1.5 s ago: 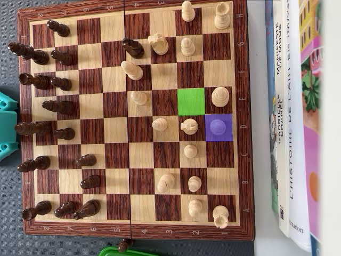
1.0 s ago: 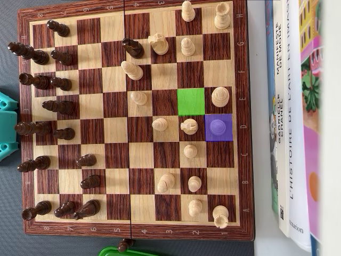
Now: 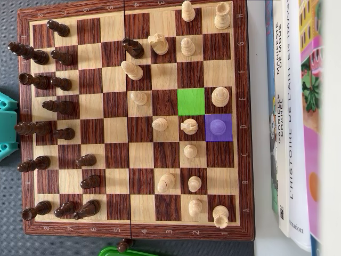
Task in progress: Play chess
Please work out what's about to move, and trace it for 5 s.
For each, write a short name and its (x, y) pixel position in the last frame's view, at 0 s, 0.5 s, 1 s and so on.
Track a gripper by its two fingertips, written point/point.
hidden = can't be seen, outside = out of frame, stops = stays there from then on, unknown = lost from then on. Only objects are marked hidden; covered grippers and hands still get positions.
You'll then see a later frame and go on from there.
gripper: outside outside outside outside outside outside (86, 103)/(86, 116) (140, 111)/(140, 120) (203, 114)/(202, 122) (225, 116)/(223, 129) (230, 117)/(228, 129)

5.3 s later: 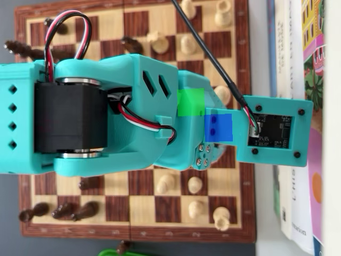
gripper: (228, 118)/(226, 130) (226, 119)/(224, 130) (226, 119)/(225, 124) (226, 119)/(225, 124) (226, 119)/(225, 123) (224, 118)/(223, 122) (200, 107)/(199, 112) (181, 81)/(180, 86) (182, 82)/(181, 86) (188, 84)/(187, 89) (190, 85)/(190, 89)

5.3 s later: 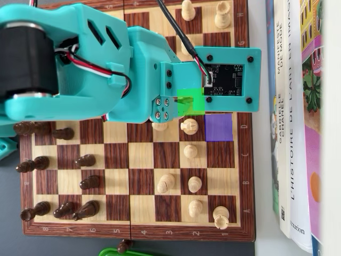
gripper: (192, 84)/(192, 88) (195, 86)/(195, 90) (195, 86)/(194, 90) (195, 86)/(194, 94) (196, 82)/(195, 92) (177, 88)/(176, 99) (128, 122)/(127, 133) (108, 128)/(108, 139) (110, 108)/(110, 120) (106, 101)/(106, 113) (72, 90)/(73, 105)

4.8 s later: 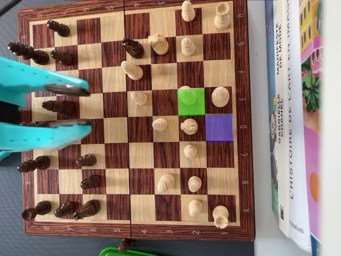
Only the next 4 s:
gripper: (94, 95)/(94, 108) (10, 77)/(10, 96) outside outside outside outside stops

